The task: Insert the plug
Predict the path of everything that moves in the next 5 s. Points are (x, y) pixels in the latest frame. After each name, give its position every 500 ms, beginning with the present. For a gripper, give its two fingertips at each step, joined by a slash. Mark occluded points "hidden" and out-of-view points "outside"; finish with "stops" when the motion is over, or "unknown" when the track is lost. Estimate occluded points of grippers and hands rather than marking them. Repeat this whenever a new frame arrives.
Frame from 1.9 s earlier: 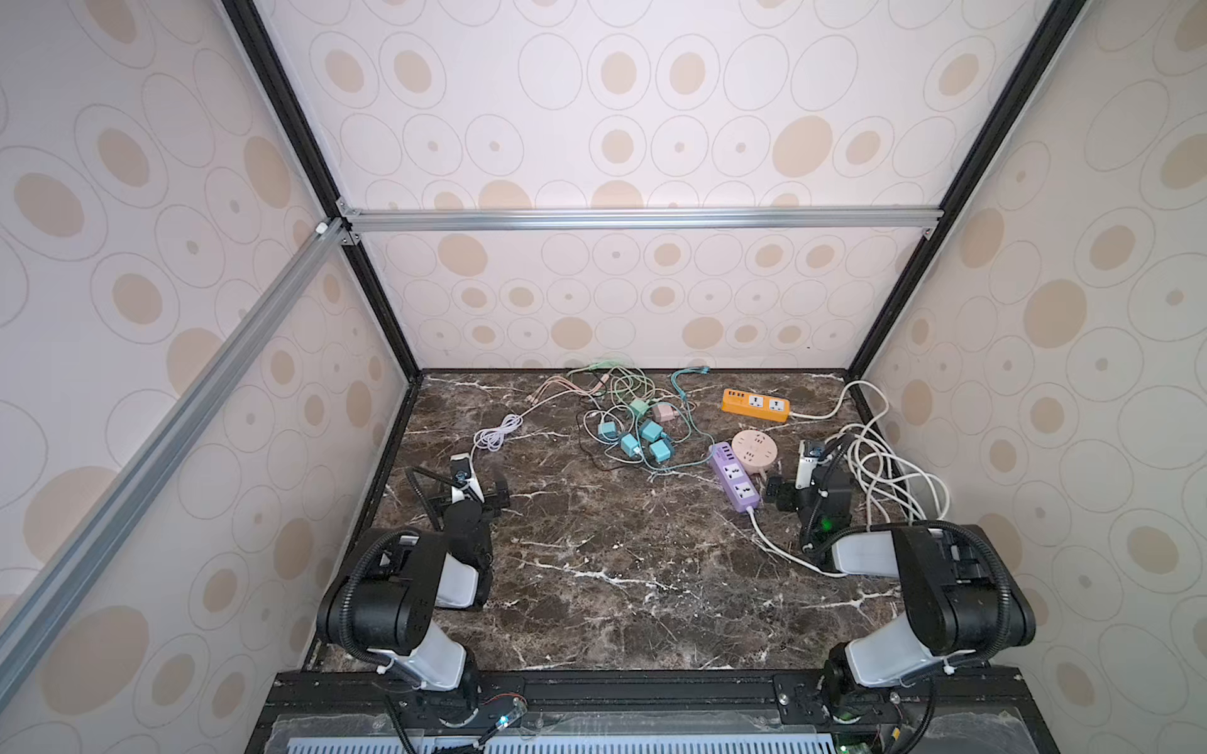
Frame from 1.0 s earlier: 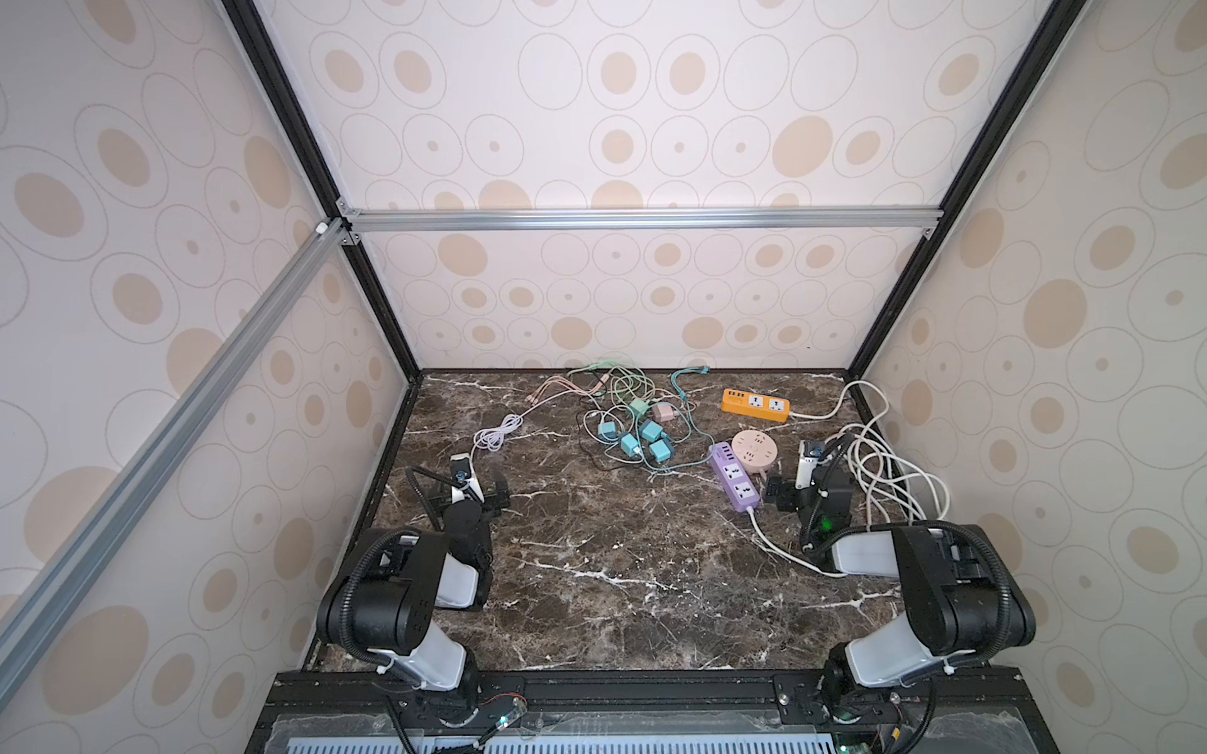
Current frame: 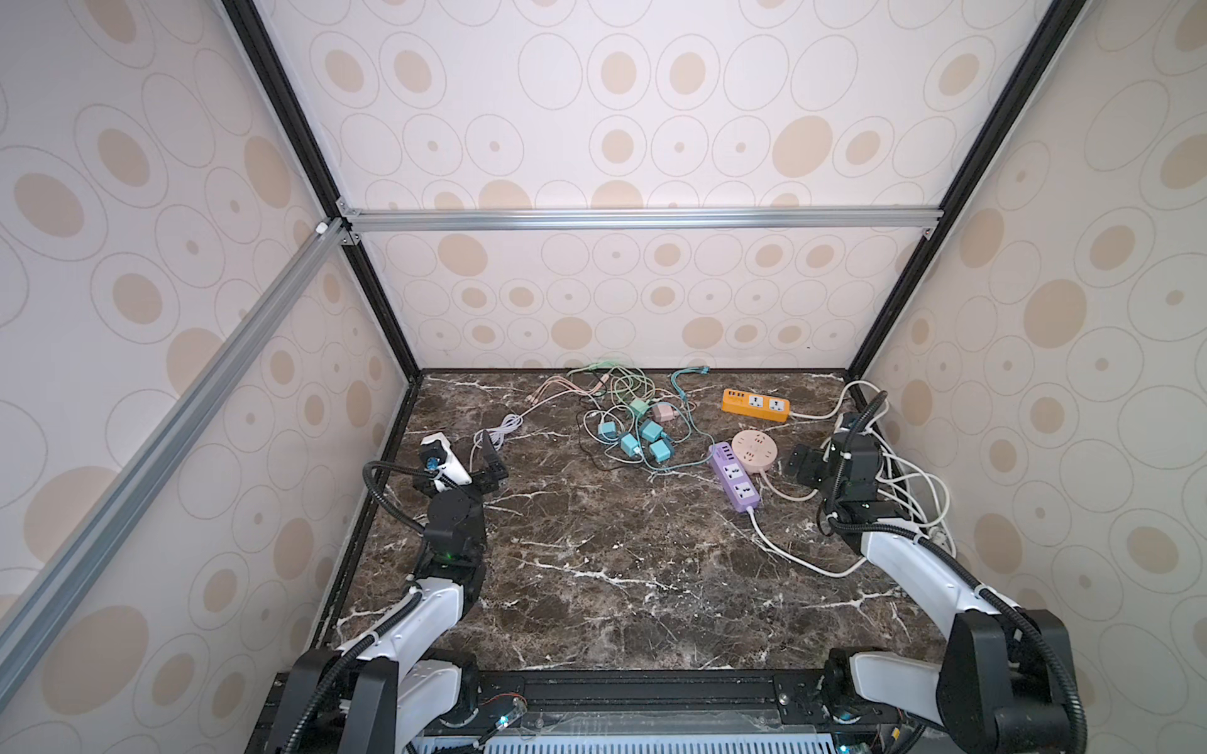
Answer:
teal plug with black cable: (660, 451) (660, 451) (660, 451) (660, 451) (660, 451) (660, 451) (659, 453) (651, 455) (636, 456) (626, 456) (626, 456)
teal charger: (651, 432) (651, 432) (651, 432) (651, 432) (651, 433) hidden hidden hidden hidden hidden (579, 449)
teal charger: (630, 445) (630, 445) (630, 445) (630, 445) (630, 445) hidden hidden hidden hidden (571, 462) (571, 462)
robot's left gripper: (437, 449)/(486, 433) (460, 450)/(502, 427) (498, 452)/(537, 432) (520, 450)/(561, 436) (572, 409)/(618, 410) (654, 384)/(694, 391) (653, 396)/(691, 403) (625, 415)/(653, 420) (561, 436)/(589, 438) (570, 410)/(609, 411) (604, 385)/(645, 392)
robot's right gripper: (803, 444)/(852, 458) (781, 430)/(821, 452) (771, 377)/(802, 400) (763, 365)/(793, 387) (747, 371)/(775, 390) (731, 378)/(761, 393) (718, 406)/(748, 423) (724, 406)/(755, 422) (742, 376)/(777, 373) (740, 407)/(767, 388) (745, 410)/(769, 387)

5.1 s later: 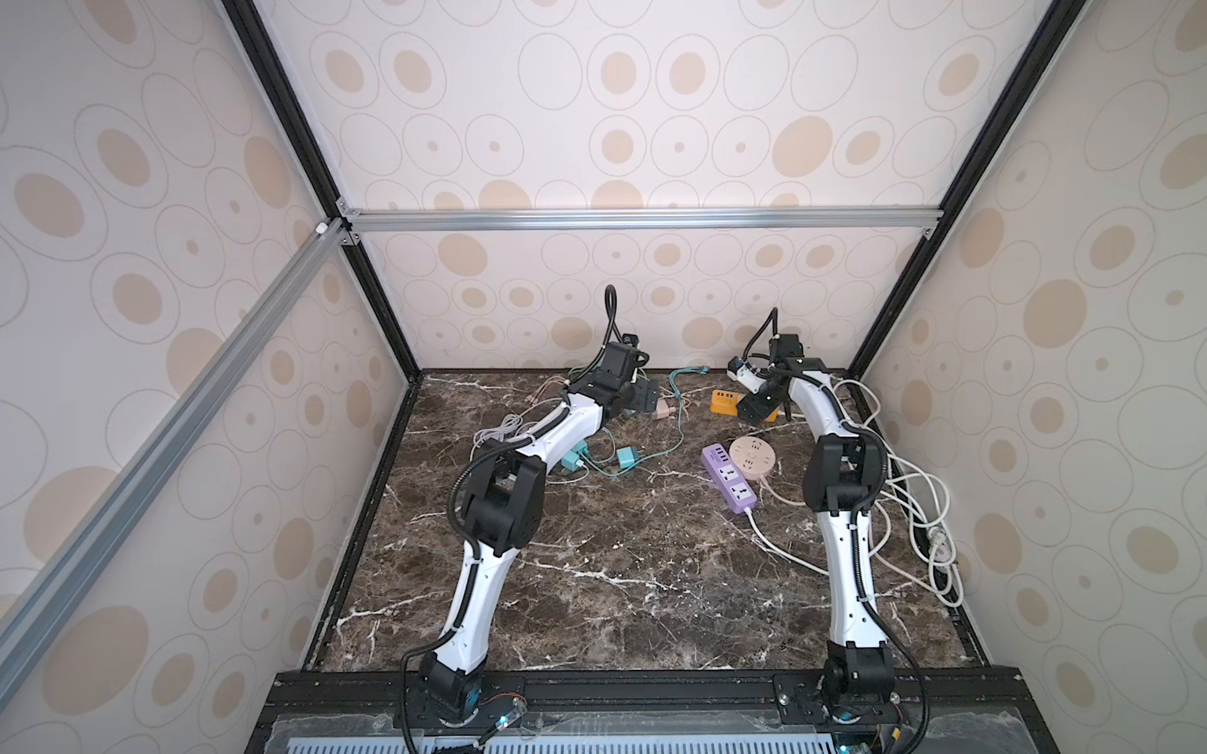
orange power strip: (745, 405) (730, 411) (686, 422) (677, 445) (679, 464) (679, 469) (679, 469) (653, 463) (642, 458) stops
purple power strip: (730, 477) (730, 477) (730, 477) (733, 490) (737, 507) stops
round pink power socket: (752, 456) (752, 456) (752, 456) (756, 466) (762, 475) stops
teal plug with black cable: (626, 456) (626, 456) (626, 456) (614, 463) (598, 475) stops
teal charger: (579, 449) hidden (579, 449) (566, 470) (549, 481) stops
teal charger: (571, 462) (571, 462) (571, 462) (551, 489) (539, 507) stops
teal charger: hidden hidden hidden (496, 511) hidden (481, 537) hidden (481, 537) stops
pink charger: (658, 407) (658, 407) (643, 405) (613, 415) (560, 434) hidden (558, 434) stops
coiled white cable: (498, 434) (498, 434) (498, 434) (476, 439) (441, 445) stops
robot's left gripper: (616, 382)/(656, 390) (629, 387)/(662, 388) (604, 403)/(618, 402) (536, 455)/(548, 453) (481, 511)/(495, 507) (544, 450)/(581, 449) (599, 436)/(612, 439) (525, 458)/(534, 457) (500, 472)/(529, 466) (502, 467)/(547, 458) (496, 462)/(541, 449)
robot's right gripper: (745, 410)/(766, 388) (728, 412)/(739, 396) (686, 427)/(693, 410) (674, 453)/(677, 434) (682, 473)/(682, 454) (682, 477)/(682, 458) (681, 478)/(681, 458) (654, 473)/(652, 453) (642, 467)/(642, 440) (668, 443)/(698, 412) (740, 442)/(783, 459)

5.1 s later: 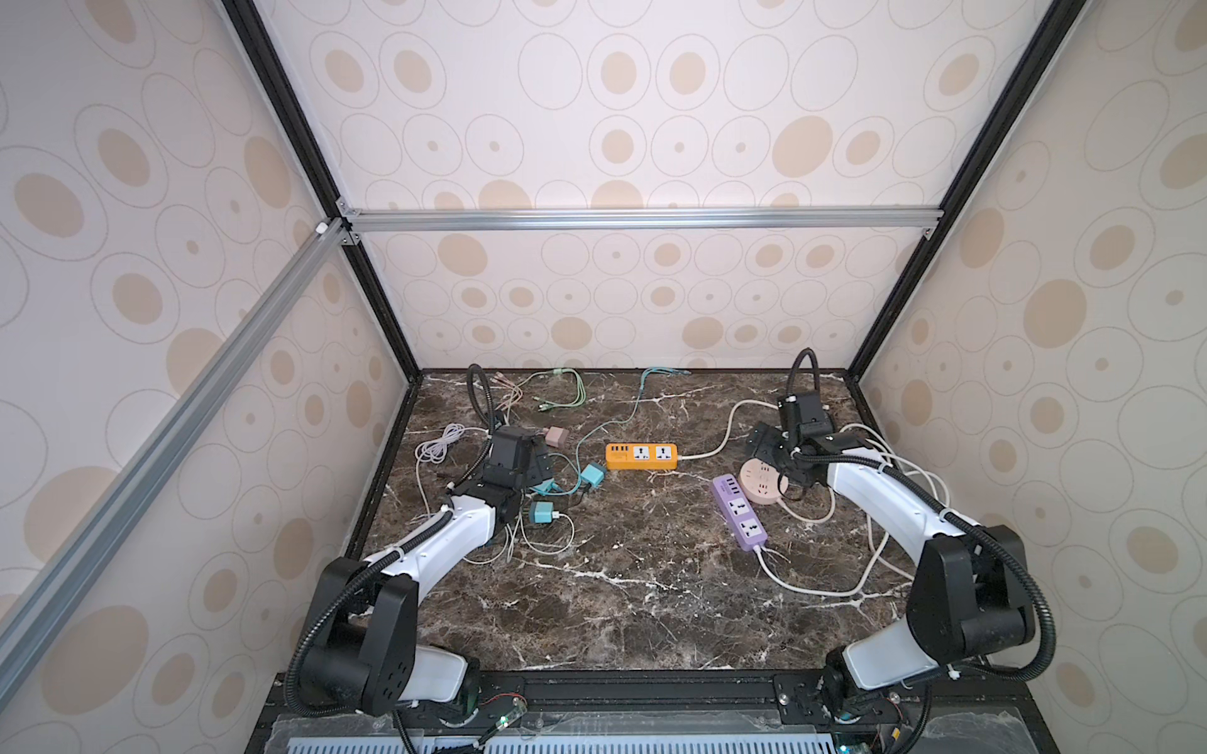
purple power strip: (739, 511) (739, 511) (739, 511) (730, 517) (707, 539) (691, 564) (688, 581) (688, 581) (688, 582) (686, 588) (686, 596)
round pink power socket: (764, 479) (764, 479) (764, 479) (755, 489) (723, 511) (678, 528) (637, 543) stops
robot's left gripper: (493, 465)/(538, 452) (484, 467)/(529, 453) (481, 469)/(527, 454) (481, 471)/(527, 457) (481, 474)/(527, 460) (481, 474)/(527, 460) (481, 474)/(527, 460) (479, 475)/(525, 461) (478, 478)/(524, 463) (498, 469)/(545, 460) (546, 464)/(586, 465)
robot's right gripper: (753, 440)/(795, 462) (758, 445)/(796, 472) (768, 450)/(803, 479) (753, 468)/(788, 495) (711, 486)/(749, 510) (657, 505)/(697, 526) (618, 519)/(659, 539) (636, 507)/(680, 519) (680, 547)/(724, 559) (662, 569)/(703, 572) (636, 571)/(673, 566)

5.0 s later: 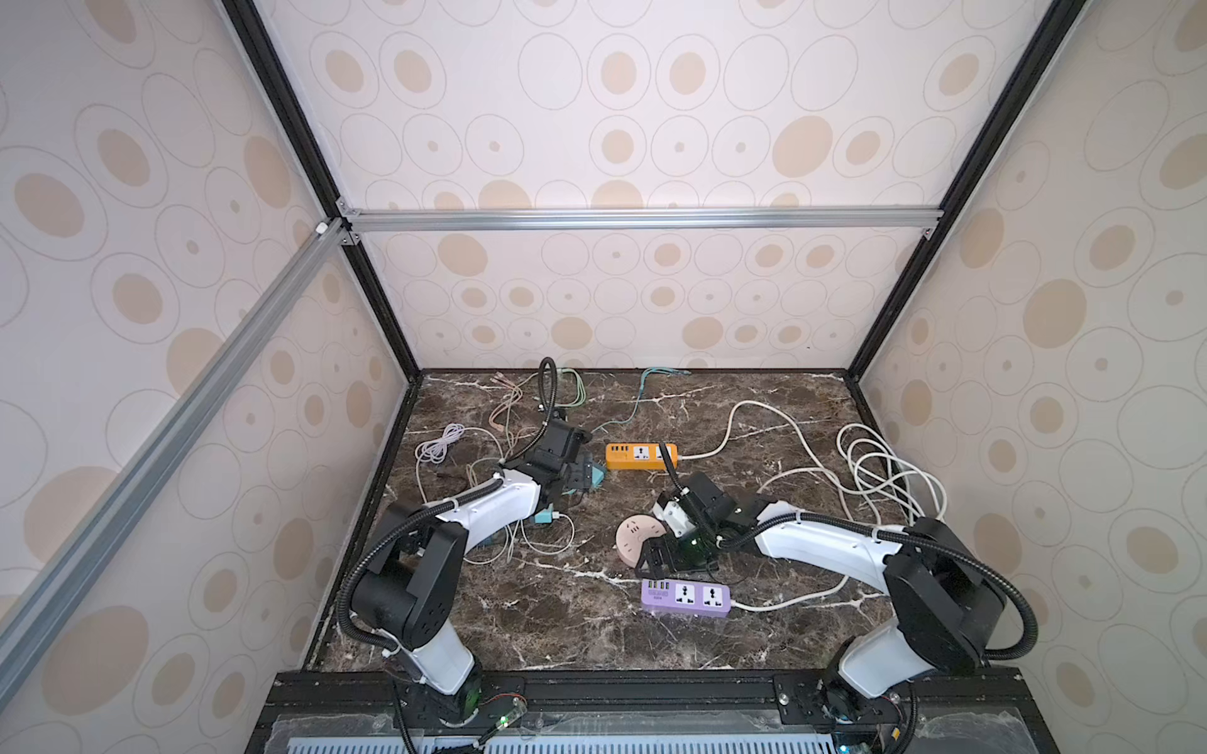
teal plug with black cable: (592, 475) (592, 475) (592, 476) (592, 478) (589, 477) (593, 447) (602, 404) (605, 386) (561, 377) (543, 375) (570, 360)
teal charger: hidden hidden hidden hidden hidden hidden (529, 515) (534, 494) (536, 488) (584, 485) (586, 484)
robot's left gripper: (544, 463)/(584, 463) (575, 462)/(602, 470) (589, 461)/(613, 472) (592, 464)/(614, 474) (590, 471)/(605, 478) (591, 445)/(608, 450) (596, 386)/(616, 387) (597, 366)/(617, 367) (552, 360)/(573, 359) (526, 356)/(548, 354) (558, 336)/(577, 336)
robot's right gripper: (635, 573)/(673, 569) (662, 543)/(705, 541) (675, 535)/(718, 536) (680, 533)/(724, 534) (678, 529)/(722, 531) (664, 515)/(704, 511) (628, 512)/(660, 491) (585, 500)/(613, 476) (567, 467)/(572, 462) (578, 431)/(579, 431) (633, 390)/(634, 390)

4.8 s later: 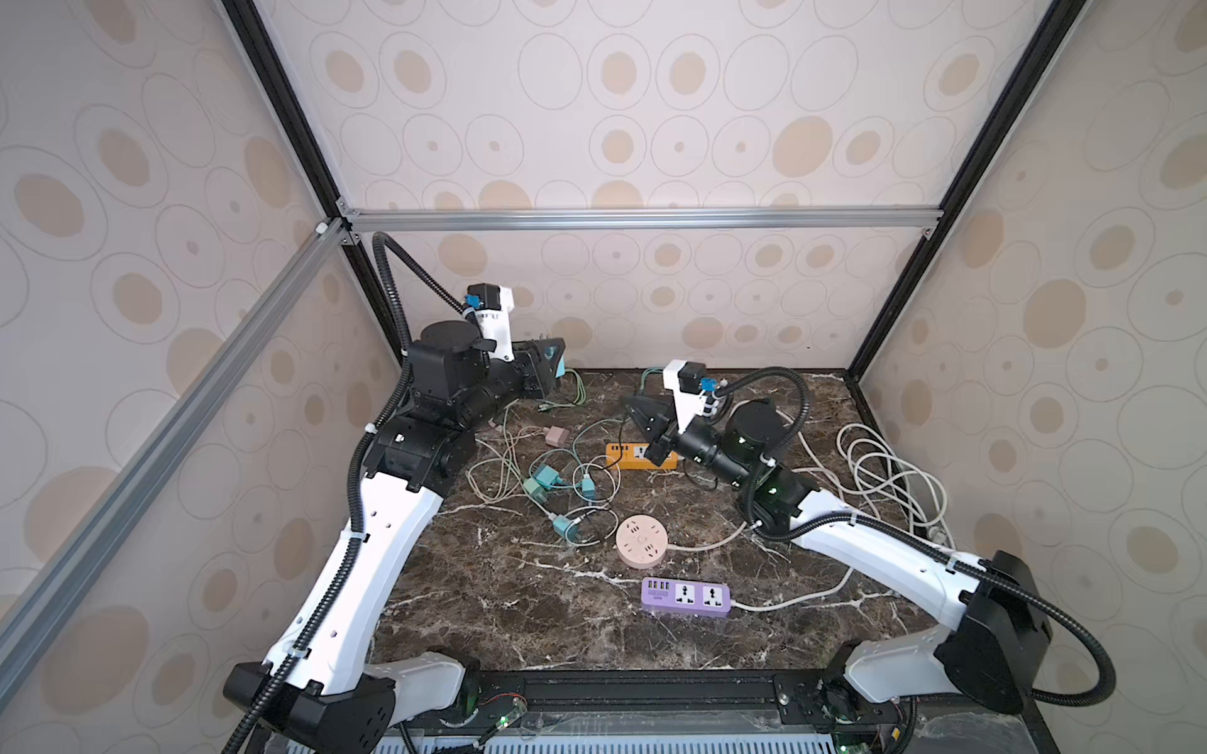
teal plug with black cable: (554, 366) (600, 349) (671, 371) (679, 400) (687, 428) (686, 438) (683, 443) (681, 443) (679, 443) (681, 434) (679, 415)
robot's left gripper: (541, 346)/(562, 345) (593, 329)/(608, 329) (666, 358)/(678, 352) (686, 433)/(693, 421) (688, 433)/(693, 419) (685, 437)/(688, 422) (682, 443)/(684, 428) (681, 446)/(682, 430) (675, 449)/(677, 425) (626, 420)/(648, 395) (565, 433)/(600, 413)
robot's right gripper: (620, 399)/(620, 398) (674, 360)/(674, 360) (748, 363)/(748, 363) (746, 440)/(768, 432) (733, 467)/(757, 462) (675, 483)/(696, 474) (680, 465)/(702, 458) (675, 444)/(690, 439) (677, 441)/(686, 437) (681, 432)/(689, 427) (675, 420)/(681, 413)

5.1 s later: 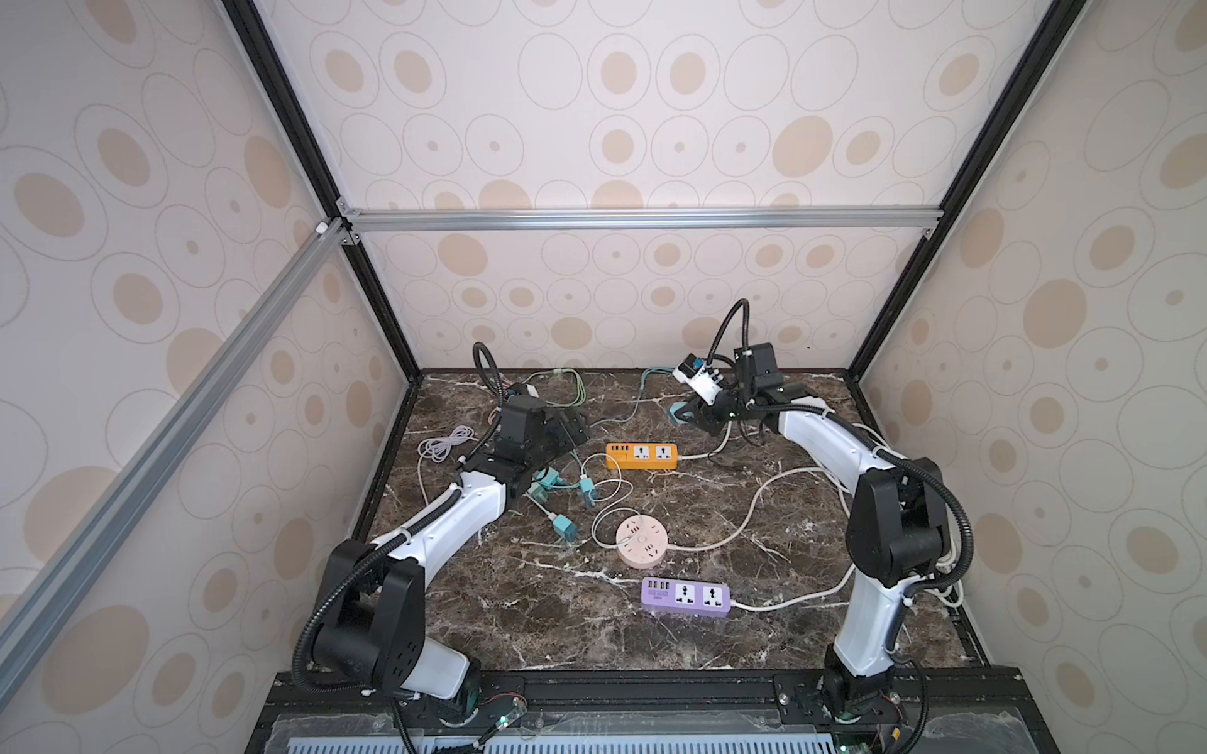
teal plug with black cable: (679, 411) (747, 303) (690, 405) (678, 430) (669, 441) (666, 444) (666, 445) (666, 446) (666, 447) (669, 459) (671, 469)
robot's left gripper: (552, 437)/(588, 417) (520, 433)/(558, 411) (510, 438)/(549, 416) (504, 451)/(546, 430) (500, 454)/(542, 434) (498, 454)/(541, 435) (497, 454)/(540, 435) (497, 455)/(540, 437) stops
robot's right gripper: (678, 410)/(684, 402) (743, 301)/(752, 291) (689, 401)/(692, 392) (679, 434)/(680, 425) (666, 441)/(665, 431) (668, 444)/(666, 434) (664, 447)/(662, 437) (667, 451)/(664, 441) (659, 451)/(657, 441) (660, 451)/(658, 441) (669, 477)/(667, 468)

